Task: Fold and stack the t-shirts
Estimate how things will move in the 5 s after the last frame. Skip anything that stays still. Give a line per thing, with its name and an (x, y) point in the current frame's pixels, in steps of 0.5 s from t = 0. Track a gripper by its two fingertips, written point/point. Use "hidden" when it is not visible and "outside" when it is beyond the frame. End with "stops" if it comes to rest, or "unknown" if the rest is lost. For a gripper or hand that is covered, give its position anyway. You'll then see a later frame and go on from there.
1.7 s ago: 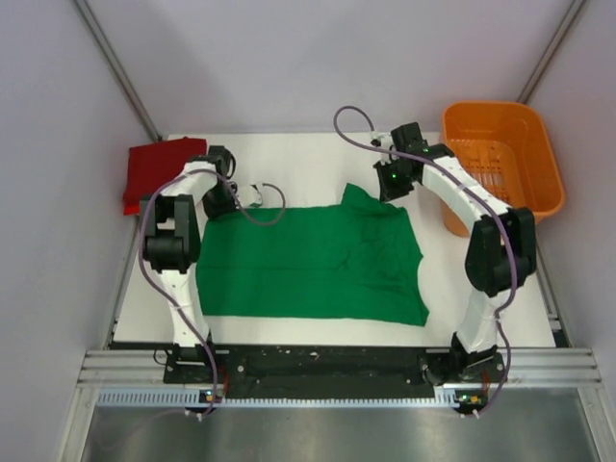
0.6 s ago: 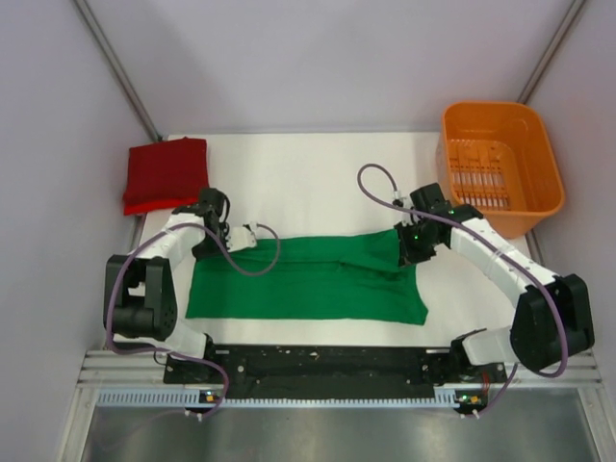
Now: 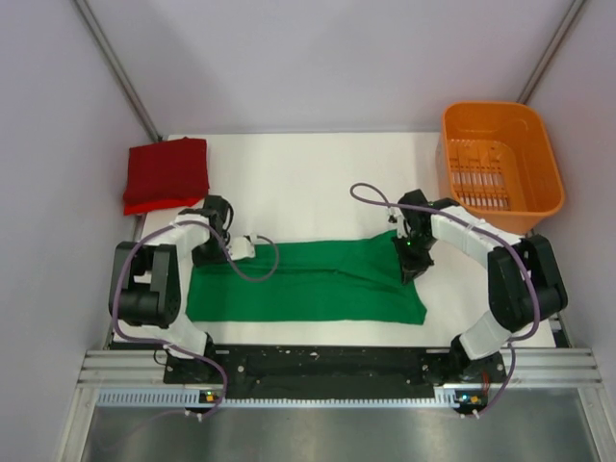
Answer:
green t-shirt: (309, 280) (308, 280) (307, 281) (306, 281) (307, 281) (308, 280) (307, 264) (298, 259) (294, 259) (301, 254) (315, 245)
robot's left gripper: (198, 265)/(198, 265) (196, 234)/(200, 260) (197, 236)/(202, 243) (210, 234)/(214, 243) (279, 239)/(281, 251) (251, 223)/(258, 233) (206, 242)/(214, 249) (190, 261)/(199, 270) (177, 257)/(187, 265) (195, 262)/(203, 269) (255, 288)/(257, 299)
robot's right gripper: (403, 282)/(405, 282) (381, 256)/(394, 252) (347, 250)/(355, 247) (338, 287)/(342, 285) (371, 246)/(380, 245) (399, 243)/(402, 243) (396, 215)/(396, 215) (384, 183)/(393, 182) (395, 235)/(396, 235) (397, 206)/(397, 206) (387, 170)/(387, 170)

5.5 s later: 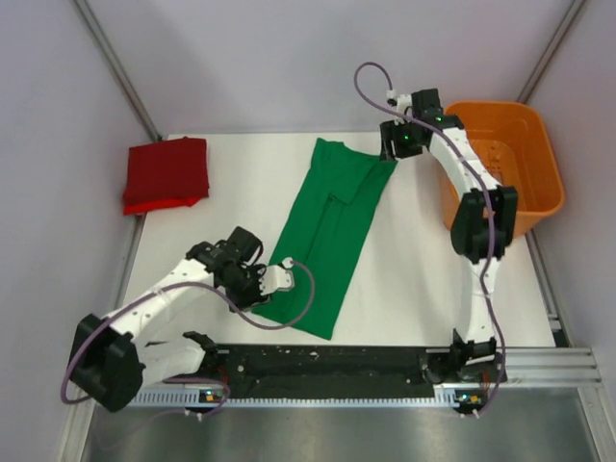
green t-shirt: (328, 237) (328, 237) (328, 237) (331, 228) (336, 209) (337, 204) (338, 203) (338, 203) (338, 203) (339, 201) (330, 219)
robot's left gripper: (248, 297)/(249, 311) (264, 298)/(260, 322) (261, 295)/(258, 316) (263, 296)/(263, 296) (286, 225)/(286, 225) (301, 197)/(301, 197) (298, 183)/(303, 195) (282, 160)/(290, 172) (288, 228)/(286, 248) (290, 234)/(289, 242) (281, 252)/(281, 252)
robot's right gripper: (379, 161)/(395, 157) (336, 299)/(333, 274) (330, 337)/(322, 322) (332, 318)/(332, 318) (353, 231)/(353, 230) (362, 211)/(363, 211) (371, 211)/(374, 206) (372, 207)/(380, 196) (350, 269)/(351, 255) (351, 260)/(351, 260) (354, 271)/(354, 270)

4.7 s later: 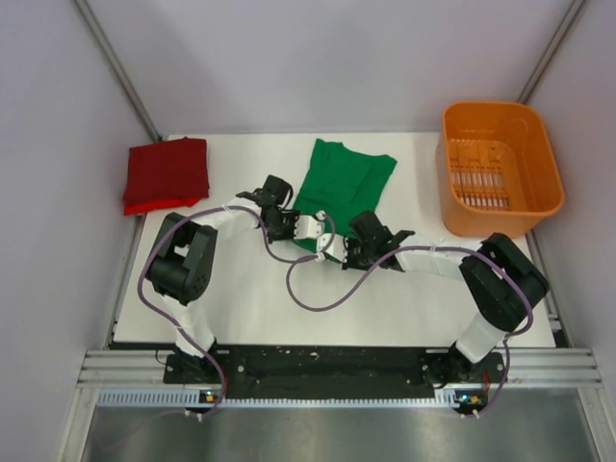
green t-shirt: (340, 200) (324, 231) (323, 228) (322, 226) (324, 222) (327, 219) (328, 218) (325, 216) (314, 219) (285, 209) (243, 183)
robot's left gripper: (289, 239)/(289, 239) (273, 263)/(273, 263) (271, 243)/(271, 243) (288, 193)/(288, 193) (280, 175)/(286, 185) (274, 160)/(288, 173) (277, 190)/(299, 194) (289, 205)/(306, 202) (303, 213)/(303, 213) (259, 199)/(259, 199) (214, 159)/(214, 159)
robot's right gripper: (352, 261)/(352, 260) (354, 279)/(354, 278) (360, 247)/(360, 246) (367, 207)/(368, 207) (370, 203)/(372, 201) (377, 191)/(389, 186) (368, 217)/(385, 219) (361, 216)/(365, 217) (354, 206)/(376, 211) (377, 192)/(408, 191) (389, 205)/(420, 201)

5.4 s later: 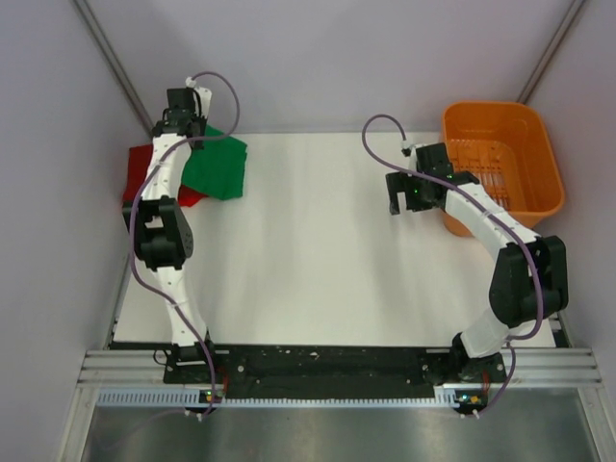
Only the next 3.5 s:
green t-shirt: (213, 165) (186, 154) (172, 153) (165, 159) stops
robot's left gripper: (190, 143)/(190, 143) (163, 129)/(163, 129) (141, 123)/(141, 123) (110, 134)/(136, 147) (182, 152)/(211, 168) (219, 225)/(247, 237) (221, 224)/(250, 236) (214, 217)/(245, 225)
robot's right gripper: (392, 209)/(424, 204) (396, 212)/(428, 205) (397, 213)/(429, 206) (396, 214)/(428, 205) (397, 221)/(429, 213) (403, 227)/(436, 222) (415, 228)/(449, 226) (417, 221)/(452, 220)

